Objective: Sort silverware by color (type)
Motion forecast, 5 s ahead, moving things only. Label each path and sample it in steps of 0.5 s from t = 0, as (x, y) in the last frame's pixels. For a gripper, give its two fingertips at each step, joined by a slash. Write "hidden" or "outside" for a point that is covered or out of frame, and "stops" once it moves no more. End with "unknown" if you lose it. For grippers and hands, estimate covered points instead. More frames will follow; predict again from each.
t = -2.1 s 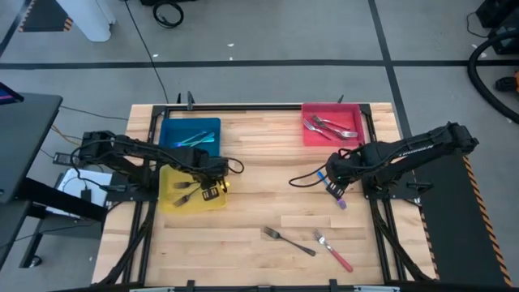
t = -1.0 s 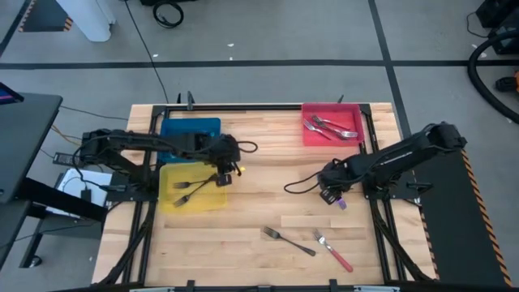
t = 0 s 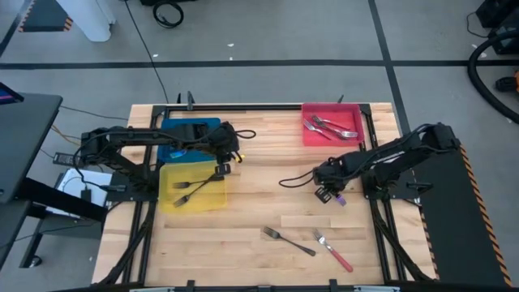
iridescent blue fork: (331, 189) (315, 172) (300, 154) (295, 143) (292, 137) (291, 133) (290, 134) (289, 135) (289, 136) (273, 125) (242, 113)
robot's left gripper: (233, 151)/(234, 157) (242, 147)/(242, 152) (254, 138)/(255, 144) (265, 135)/(268, 143) (281, 131)/(284, 138) (284, 127)/(288, 134) (294, 126)/(297, 133) (296, 128)/(298, 130) (296, 127)/(297, 127) (289, 122)/(289, 122) (244, 109)/(244, 109)
robot's right gripper: (331, 189)/(332, 189) (317, 180)/(317, 180) (303, 159)/(303, 159) (295, 145)/(296, 144) (291, 139)/(291, 139) (291, 135)/(291, 135) (289, 138)/(289, 137) (289, 137)/(289, 137) (289, 138)/(289, 136) (288, 138)/(292, 132) (292, 132)/(296, 125)

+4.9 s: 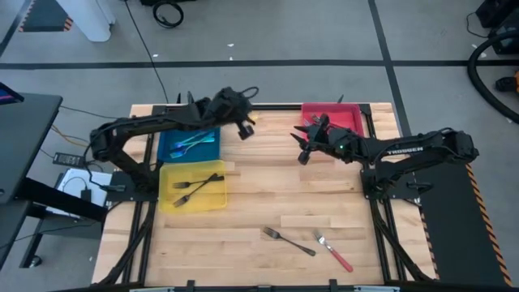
iridescent blue fork: (247, 112) (222, 120) (200, 128) (190, 137) stops
robot's left gripper: (253, 110)/(253, 110) (217, 116)/(217, 116) (202, 117)/(202, 117) (197, 121)/(197, 121) (197, 122)/(197, 122) (196, 126)/(196, 127) (198, 121)/(200, 125) (207, 111)/(210, 115) stops
robot's right gripper: (291, 133)/(294, 127) (301, 123)/(306, 118) (310, 113)/(315, 108) (318, 99)/(323, 94) (322, 92)/(328, 88) (322, 91)/(328, 87) (322, 91)/(328, 87) (321, 107)/(326, 104) (317, 117)/(322, 114) (322, 126)/(327, 123) (325, 128)/(330, 124)

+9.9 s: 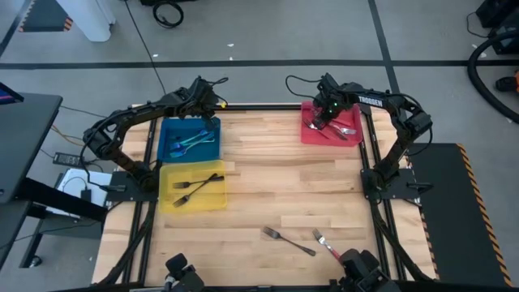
dark metal fork: (330, 129) (330, 129) (329, 127) (329, 122) (328, 117) (326, 111) (308, 106) (283, 112) (272, 122) (270, 132) (277, 176)
robot's left gripper: (210, 106)/(213, 111) (210, 106)/(213, 111) (210, 106)/(213, 111) (210, 106)/(213, 111) (210, 106)/(213, 111) (216, 110)/(219, 114) (233, 110)/(237, 115) (252, 114)/(255, 117) (263, 124)/(266, 128) (264, 118)/(268, 122) (263, 123)/(264, 124)
robot's right gripper: (321, 122)/(325, 118) (323, 126)/(328, 123) (323, 125)/(326, 122) (324, 124)/(325, 123) (324, 120)/(325, 119) (321, 104)/(321, 104) (306, 103)/(306, 103) (282, 112)/(282, 112) (271, 122)/(271, 122) (269, 127)/(269, 127) (271, 132)/(271, 132)

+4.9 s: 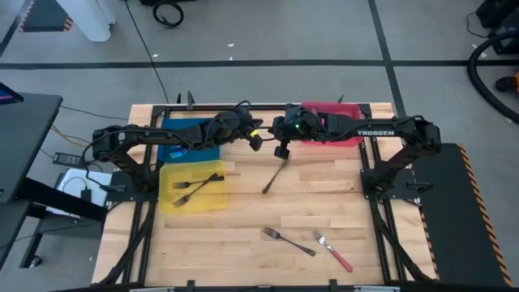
dark metal fork: (276, 175) (281, 178) (281, 178) (281, 178) (281, 178) (280, 175) (281, 169) (284, 153) (287, 137) (290, 121) (290, 120)
robot's left gripper: (263, 121)/(264, 122) (263, 125)/(265, 128) (260, 137)/(262, 143) (261, 145)/(263, 151) (261, 146)/(262, 152) (257, 147)/(259, 154) (256, 148)/(258, 154) (255, 149)/(257, 155) (263, 143)/(266, 149) (267, 124)/(271, 128) (272, 115)/(275, 118)
robot's right gripper: (269, 131)/(269, 131) (276, 146)/(276, 144) (282, 170)/(281, 164) (281, 175)/(280, 169) (284, 181)/(283, 176) (283, 178)/(283, 177) (282, 171)/(282, 170) (287, 154)/(287, 153) (294, 133)/(294, 133) (292, 123)/(292, 122) (291, 121)/(291, 120)

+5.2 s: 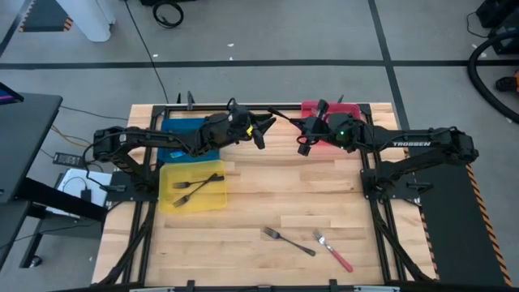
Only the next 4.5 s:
dark metal fork: (289, 119) (285, 124) (285, 123) (282, 123) (260, 132) (222, 146) (193, 159) (185, 169) (190, 174) (202, 182)
robot's left gripper: (272, 114)/(275, 118) (271, 108)/(274, 111) (273, 110)/(274, 110) (276, 114)/(276, 114) (266, 120)/(266, 120) (226, 139)/(226, 139) (194, 153)/(194, 153) (190, 164)/(190, 164) (198, 164)/(198, 167) (206, 167)/(208, 173)
robot's right gripper: (290, 121)/(291, 120) (286, 126)/(286, 125) (286, 124)/(286, 124) (285, 125)/(286, 121) (289, 117)/(292, 112) (290, 118)/(293, 113) (292, 115)/(295, 109) (292, 114)/(295, 109) (293, 117)/(296, 112) (292, 123)/(294, 118)

